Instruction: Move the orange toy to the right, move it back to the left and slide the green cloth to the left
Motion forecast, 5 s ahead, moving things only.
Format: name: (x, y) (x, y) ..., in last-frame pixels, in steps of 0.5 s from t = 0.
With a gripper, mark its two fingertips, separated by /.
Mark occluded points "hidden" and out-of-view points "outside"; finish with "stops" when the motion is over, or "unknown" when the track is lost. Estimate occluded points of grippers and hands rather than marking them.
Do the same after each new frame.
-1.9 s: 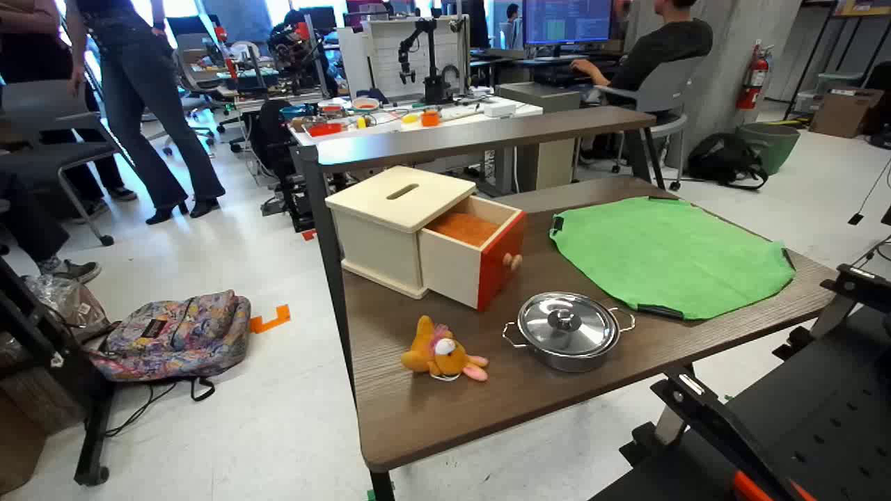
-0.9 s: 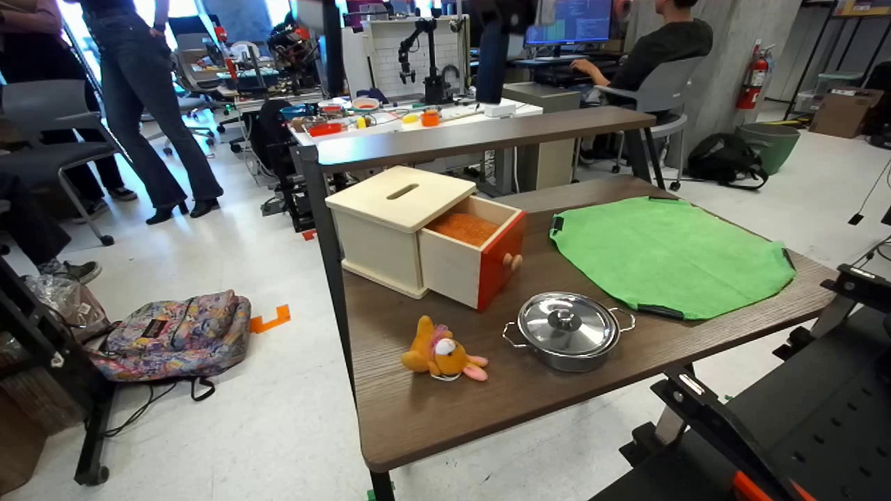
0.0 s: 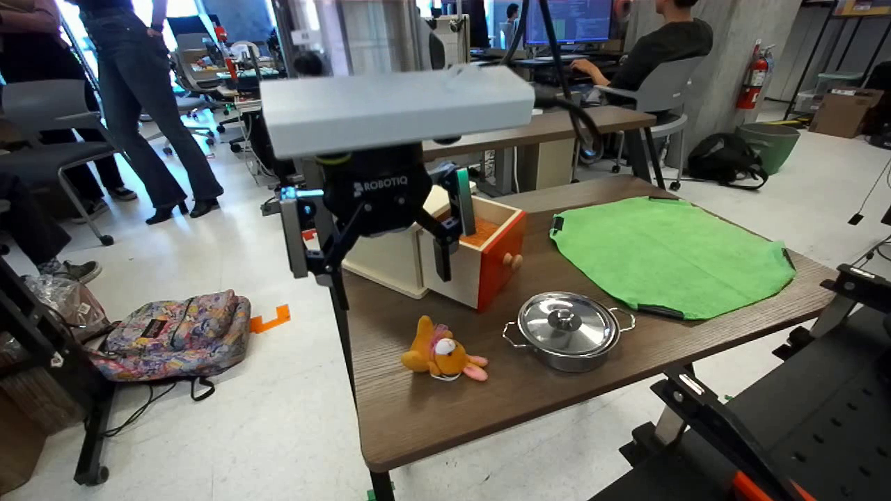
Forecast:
orange plush toy: (443, 352) (446, 350) (448, 348) (451, 346) (447, 341) (440, 345) (445, 277) (466, 160) (504, 92) (524, 123) (539, 163)
gripper: (441, 275)/(350, 301) (457, 322)/(374, 356) (466, 331)/(412, 354) (448, 338)/(436, 343) (440, 331)/(433, 334) (432, 335)/(426, 338) (432, 273)/(425, 276) (462, 139)/(454, 139) (504, 77)/(496, 76) (523, 110)/(517, 109) (544, 153)/(539, 151)

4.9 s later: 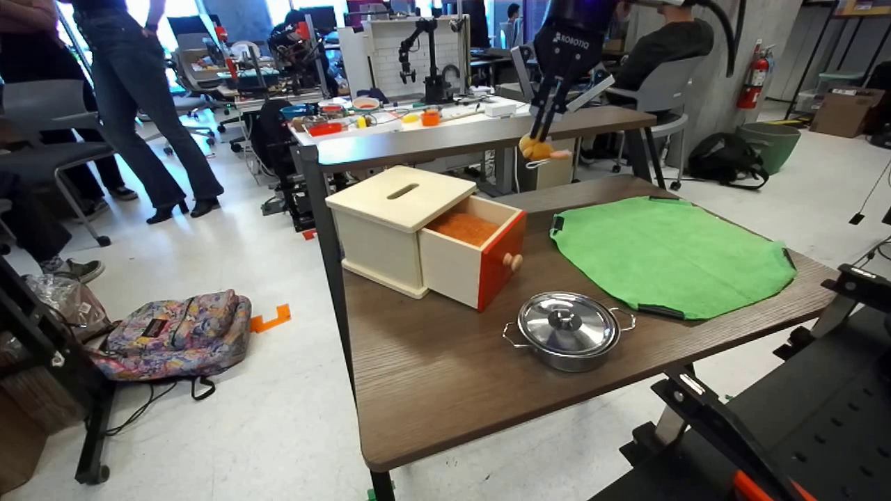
orange plush toy: (540, 150) (537, 195) (536, 224) (531, 233) (528, 238) (528, 238) (528, 238) (528, 238) (528, 238) (523, 236) (518, 234)
gripper: (540, 140)/(535, 138) (537, 187)/(532, 186) (534, 215)/(529, 214) (540, 228)/(520, 223) (552, 197)/(500, 181) (568, 181)/(507, 163) (570, 181)/(511, 164) (551, 204)/(495, 193) (538, 223)/(492, 216) (521, 227)/(506, 225) (509, 223)/(508, 223)

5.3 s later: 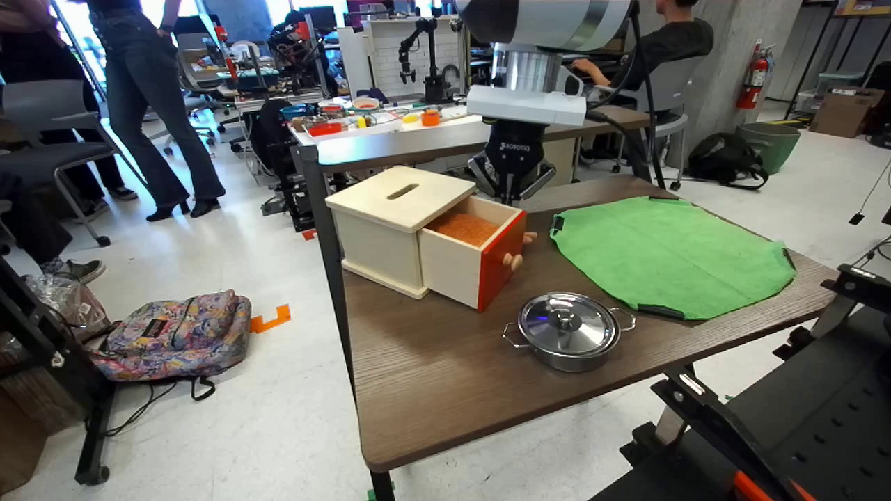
orange plush toy: (515, 232) (520, 208) (528, 213) (506, 222) (477, 267) (442, 306) (439, 338) (472, 337) stops
gripper: (506, 221)/(505, 221) (515, 195)/(514, 195) (519, 193)/(517, 193) (492, 200)/(490, 201) (460, 247)/(458, 248) (425, 289)/(423, 290) (417, 325)/(410, 329) (424, 309)/(376, 337) (433, 286)/(358, 332) (464, 222)/(373, 271) (565, 83)/(473, 106)

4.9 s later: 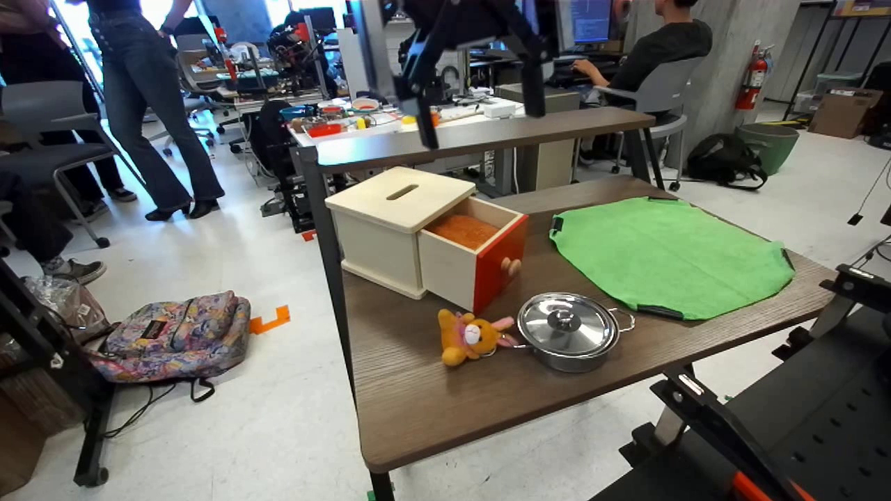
gripper: (535, 112)/(441, 142) (609, 77)/(530, 82) (618, 154)/(555, 151) (630, 210)/(573, 201) (652, 229)/(596, 214) (685, 250)/(627, 233) (700, 251)/(640, 233) (709, 255)/(644, 240) (709, 251)/(643, 241) (709, 254)/(644, 244) (698, 249)/(635, 239)

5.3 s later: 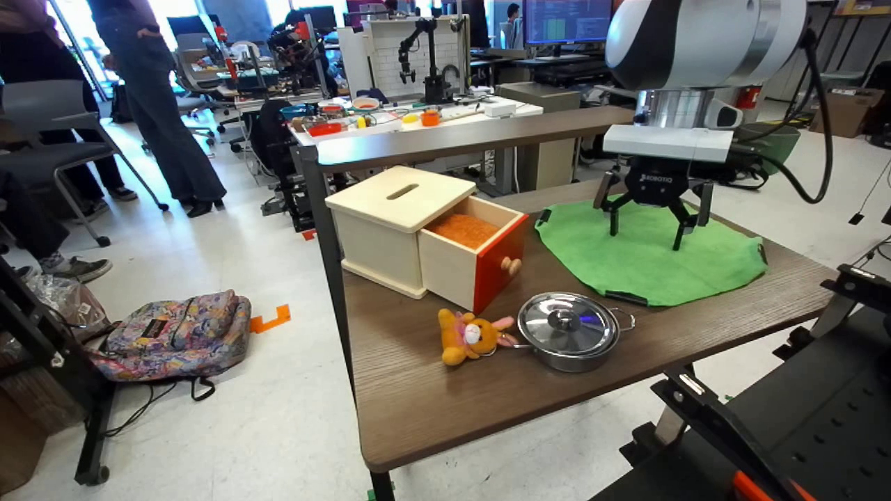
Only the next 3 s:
green cloth: (650, 250) (616, 245) (591, 243) (568, 242) (553, 241) (544, 241) (544, 241)
gripper: (674, 248)/(615, 237) (638, 240)/(582, 233) (602, 233)/(548, 231) (584, 232)/(531, 232) (565, 230)/(512, 232) (565, 229)/(511, 231) (571, 209)/(514, 205)

